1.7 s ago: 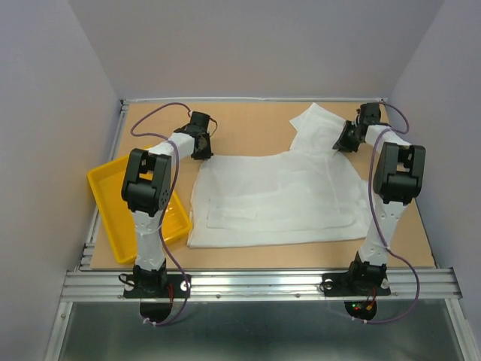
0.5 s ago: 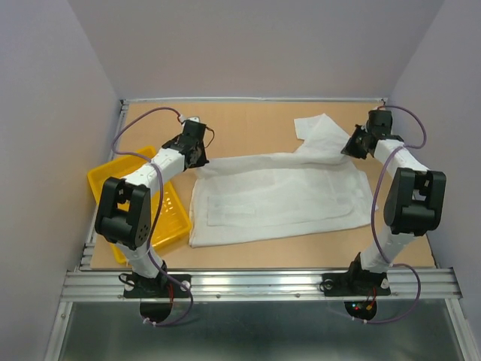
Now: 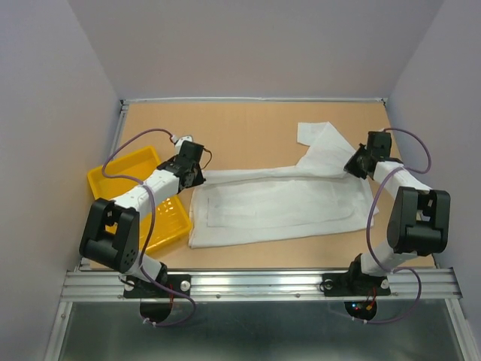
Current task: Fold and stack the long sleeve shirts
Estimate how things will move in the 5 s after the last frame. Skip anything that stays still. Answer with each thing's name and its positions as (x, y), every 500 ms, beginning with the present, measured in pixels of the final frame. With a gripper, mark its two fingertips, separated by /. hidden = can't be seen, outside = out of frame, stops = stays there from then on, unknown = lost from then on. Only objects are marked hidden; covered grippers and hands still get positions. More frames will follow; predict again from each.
robot's left gripper: (193, 181)/(197, 180) (186, 176)/(206, 167) (193, 181)/(211, 169) (195, 177)/(212, 164) (195, 184)/(212, 171) (200, 187)/(210, 179) (199, 186)/(201, 184) (197, 202)/(205, 197) (192, 184)/(206, 176) (204, 179)/(216, 173) (200, 194)/(210, 188)
robot's right gripper: (348, 169)/(348, 169) (348, 182)/(354, 186) (314, 155)/(327, 160) (260, 168)/(271, 167) (258, 196)/(268, 193) (259, 195)/(269, 193) (262, 194)/(272, 192) (259, 176)/(269, 174) (254, 179)/(264, 178) (253, 177)/(260, 177) (265, 190)/(270, 190)

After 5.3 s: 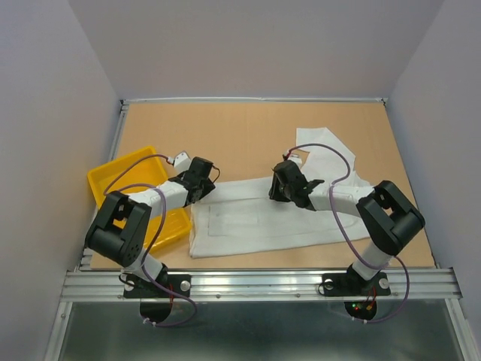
white long sleeve shirt: (289, 205) (289, 205) (289, 205) (289, 205) (289, 205) (288, 207) (286, 210) (284, 213) (284, 213) (286, 208) (294, 193)
robot's left gripper: (199, 192)/(208, 186) (198, 186)/(210, 177) (209, 195)/(222, 189) (206, 205)/(219, 199) (203, 205)/(216, 199) (202, 204)/(216, 198) (202, 200)/(215, 194) (202, 200)/(215, 193) (205, 197)/(218, 191) (206, 193)/(219, 187) (210, 174)/(223, 169)
robot's right gripper: (271, 193)/(277, 193) (288, 190)/(295, 191) (326, 153)/(334, 157) (351, 142)/(361, 147) (338, 146)/(348, 149) (342, 144)/(342, 144) (286, 199)/(286, 199) (274, 227)/(287, 223) (319, 172)/(333, 177) (327, 175)/(336, 181) (336, 156)/(345, 164)

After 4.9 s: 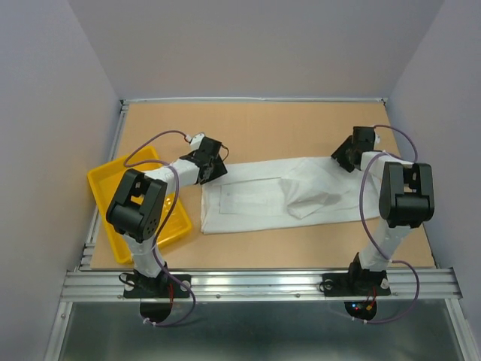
robot's left gripper: (209, 177)/(222, 172) (240, 163)/(261, 165) (215, 174)/(239, 179) (210, 175)/(234, 181) (209, 175)/(233, 180) (218, 184)/(241, 182) (239, 207)/(259, 205) (254, 220)/(260, 220) (238, 200)/(238, 200) (234, 204)/(234, 204) (234, 221)/(234, 221)
robot's right gripper: (335, 158)/(342, 165) (335, 143)/(350, 153) (305, 182)/(324, 184) (300, 199)/(304, 199) (257, 202)/(270, 203) (260, 178)/(277, 181) (287, 172)/(307, 177) (296, 174)/(317, 179) (302, 171)/(322, 177) (306, 171)/(327, 176) (303, 167)/(322, 171)

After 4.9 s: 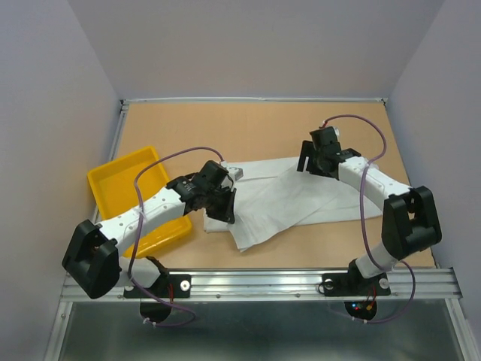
robot's left gripper: (234, 221)/(234, 221) (237, 207)/(237, 207) (243, 192)/(247, 193) (241, 174)/(262, 178) (201, 162)/(225, 164) (210, 181)/(232, 193) (236, 196)/(250, 217) (243, 203)/(260, 222) (243, 202)/(261, 215) (249, 210)/(260, 216) (257, 214)/(257, 214)
robot's right gripper: (303, 168)/(322, 171) (305, 164)/(323, 168) (303, 169)/(321, 173) (269, 198)/(284, 189) (260, 218)/(270, 205) (264, 210)/(264, 210) (265, 207)/(265, 207) (265, 204)/(265, 204) (266, 198)/(266, 198) (264, 192)/(264, 192) (261, 195)/(272, 185)

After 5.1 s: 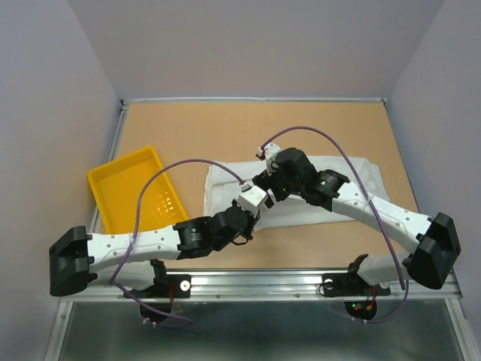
robot's left gripper: (259, 216)/(259, 216) (271, 247)/(271, 247) (297, 270)/(297, 270) (309, 276)/(309, 276) (312, 269)/(312, 269) (296, 195)/(296, 195) (251, 178)/(251, 178) (245, 171)/(245, 171) (225, 160)/(241, 156) (239, 160)/(254, 172) (241, 166)/(249, 181)
robot's right gripper: (260, 195)/(276, 181) (271, 169)/(293, 158) (294, 155)/(317, 152) (309, 171)/(317, 171) (304, 176)/(314, 177) (320, 141)/(342, 146) (321, 156)/(344, 160) (316, 161)/(338, 165) (301, 169)/(322, 169) (285, 178)/(303, 176) (295, 167)/(314, 165)

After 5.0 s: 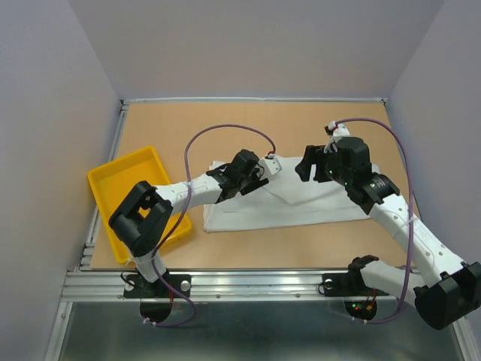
robot's left gripper: (241, 167)/(249, 182) (245, 175)/(248, 183) (252, 177)/(252, 177) (249, 167)/(255, 182) (246, 170)/(250, 188) (256, 171)/(258, 187) (261, 180)/(261, 180) (266, 168)/(266, 168) (255, 174)/(255, 174) (220, 197)/(227, 191) (213, 203)/(224, 194)
robot's right gripper: (295, 168)/(315, 165) (298, 168)/(317, 166) (301, 166)/(321, 165) (303, 168)/(323, 166) (304, 169)/(324, 167) (305, 170)/(326, 168) (306, 170)/(327, 169) (310, 168)/(331, 167) (311, 166)/(332, 167) (308, 171)/(329, 173) (305, 174)/(326, 176)

